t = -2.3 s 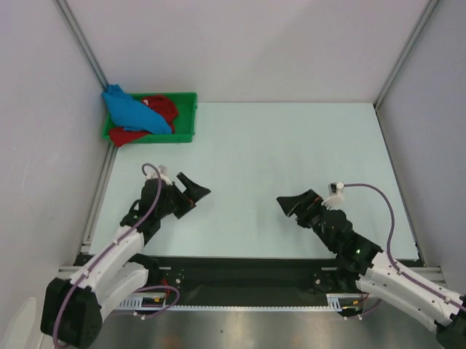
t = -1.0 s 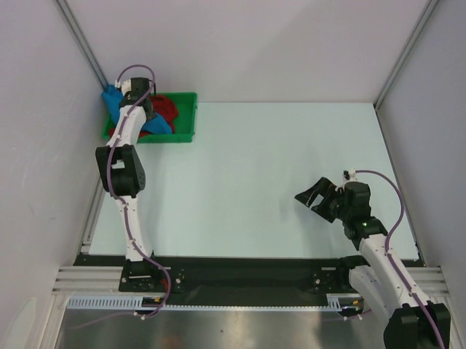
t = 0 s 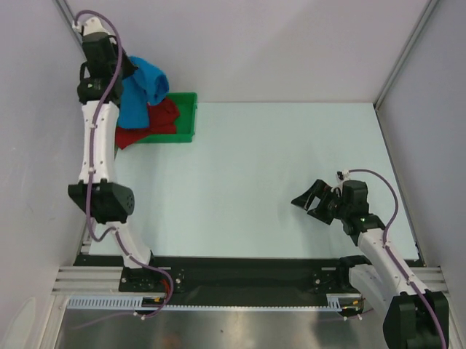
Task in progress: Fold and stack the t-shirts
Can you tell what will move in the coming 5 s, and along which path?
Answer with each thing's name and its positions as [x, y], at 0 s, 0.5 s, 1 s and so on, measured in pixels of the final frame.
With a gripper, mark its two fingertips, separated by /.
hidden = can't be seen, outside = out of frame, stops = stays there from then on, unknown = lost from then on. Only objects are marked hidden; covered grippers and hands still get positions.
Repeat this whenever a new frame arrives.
blue t-shirt: [141, 90] [188, 148] [223, 215] [232, 236] [232, 236] [232, 236] [239, 226] [269, 219] [273, 214] [266, 211] [269, 199]
robot's left gripper: [130, 61]/[130, 61] [153, 61]/[153, 61] [214, 194]/[214, 194] [184, 196]/[202, 193] [201, 221]/[222, 220] [202, 216]/[216, 213] [250, 187]/[250, 187] [311, 197]/[311, 197] [280, 171]/[280, 171] [274, 171]/[274, 171] [270, 175]/[270, 175]
robot's right gripper: [293, 201]/[308, 211] [295, 194]/[310, 201] [276, 214]/[289, 214] [246, 214]/[255, 214] [227, 187]/[237, 188] [227, 190]/[230, 190] [265, 156]/[265, 156] [352, 122]/[352, 122] [297, 182]/[310, 184] [280, 185]/[289, 184] [299, 150]/[299, 150]

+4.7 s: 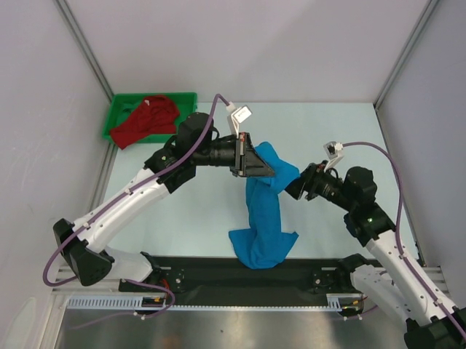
blue t-shirt: [266, 211] [281, 186] [319, 156] [290, 180] [264, 201] [264, 201] [264, 201] [257, 192] [258, 188] [266, 202] [261, 179]
robot's left gripper: [274, 172]/[274, 172] [269, 171]/[269, 171] [303, 165]/[303, 165] [223, 181]/[225, 179] [193, 193]/[210, 186] [225, 174]/[242, 175] [234, 175]/[239, 175] [230, 159]/[230, 159] [183, 154]/[183, 154] [170, 150]/[170, 150] [216, 111]/[216, 111]
robot's right gripper: [278, 181]/[288, 178] [331, 122]/[331, 122] [404, 88]/[404, 88] [262, 120]/[262, 120] [245, 157]/[261, 155] [290, 223]/[306, 226] [299, 231]/[307, 233] [309, 212]/[309, 212] [349, 192]/[349, 192] [360, 171]/[360, 171] [339, 154]/[339, 154]

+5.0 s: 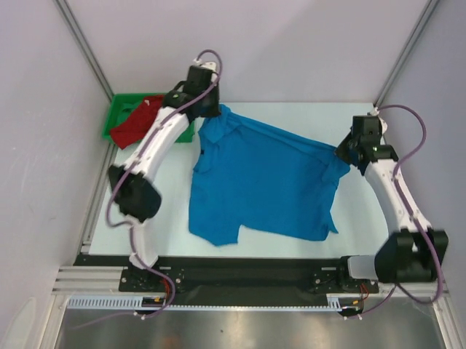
blue t-shirt: [261, 179] [260, 167] [262, 171] stops
robot's left gripper: [216, 111]/[216, 111] [218, 104]/[222, 104] [191, 129]/[203, 127] [189, 203]/[200, 199] [189, 215]/[204, 208] [201, 212]/[214, 206] [199, 195]/[208, 190] [202, 206]/[212, 200] [203, 210]/[211, 205] stops
robot's right gripper: [339, 154]/[339, 154] [330, 137]/[331, 137] [339, 153]/[352, 162] [328, 183]/[341, 191] [269, 218]/[284, 220] [277, 213]/[291, 217] [288, 207]/[301, 213] [331, 199]/[339, 209] [340, 212]/[341, 222] [338, 213]/[338, 222] [339, 209]/[338, 218]

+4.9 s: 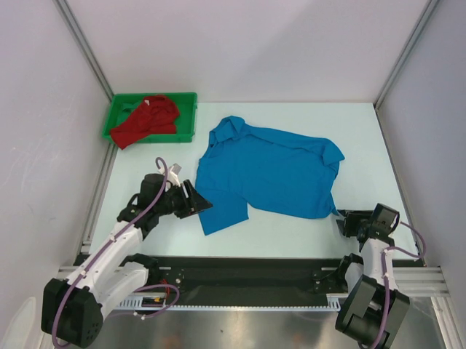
blue t-shirt: [263, 172] [263, 172] [263, 172] [263, 173] [264, 173] [264, 173] [264, 173] [266, 171] [269, 150] [269, 126] [243, 134]
robot's left gripper: [203, 209]/[211, 205] [203, 209]/[211, 205] [202, 209]/[211, 204] [198, 223]/[206, 218] [196, 227]/[206, 225] [199, 232]/[208, 230] [202, 229]/[207, 228] [203, 220]/[203, 220] [193, 131]/[193, 131] [174, 40]/[174, 40] [43, 40]/[43, 40]
robot's right gripper: [339, 211]/[338, 220] [339, 210]/[338, 216] [338, 209]/[336, 213] [343, 214]/[343, 214] [344, 217]/[344, 217] [342, 216]/[342, 216] [342, 216]/[342, 216] [347, 212]/[347, 212] [367, 167]/[367, 167] [407, 86]/[407, 86] outside

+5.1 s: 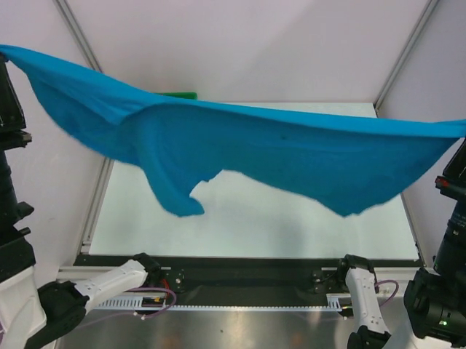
blue t-shirt: [233, 140] [271, 208] [279, 190] [278, 177] [271, 122] [231, 126] [262, 179] [280, 182] [280, 182] stops
robot's left gripper: [2, 41]/[2, 41] [216, 72]/[216, 72] [246, 103]/[246, 103] [233, 92]/[233, 92] [172, 36]/[172, 36] [59, 28]/[59, 28] [199, 43]/[199, 43] [239, 97]/[239, 97] [236, 98]/[236, 98] [230, 102]/[230, 102] [222, 129]/[222, 129]
robot's right gripper: outside [386, 131]/[386, 131] [365, 147]/[365, 147] [368, 131]/[368, 131] [409, 79]/[409, 79] [428, 80]/[428, 80] [378, 114]/[378, 114] [363, 146]/[363, 146] [364, 140]/[364, 140] [362, 147]/[362, 147] [362, 155]/[362, 155]

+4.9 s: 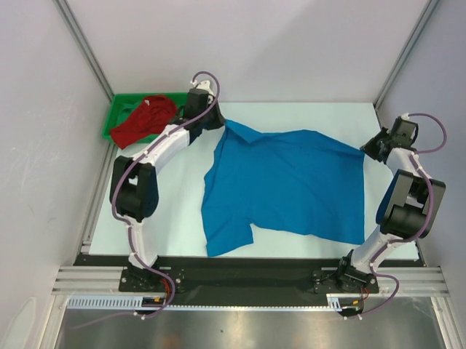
blue t-shirt: [280, 185] [279, 190] [279, 194] stops
robot's left gripper: [224, 121]/[224, 121] [216, 143]/[216, 143] [216, 159]/[216, 159] [216, 166]/[216, 166] [204, 180]/[214, 176] [216, 130]/[221, 129] [218, 138]/[225, 137] [223, 142]/[225, 142] [219, 142]/[219, 142] [217, 141]/[219, 140] [214, 140]/[217, 139]
robot's right gripper: [363, 149]/[363, 149] [364, 163]/[364, 163] [364, 163]/[364, 163] [366, 164]/[366, 164] [369, 172]/[372, 175] [366, 151]/[377, 162] [364, 154]/[375, 164] [365, 154]/[378, 165] [360, 157]/[369, 164] [360, 160]/[363, 162] [360, 160]/[363, 162]

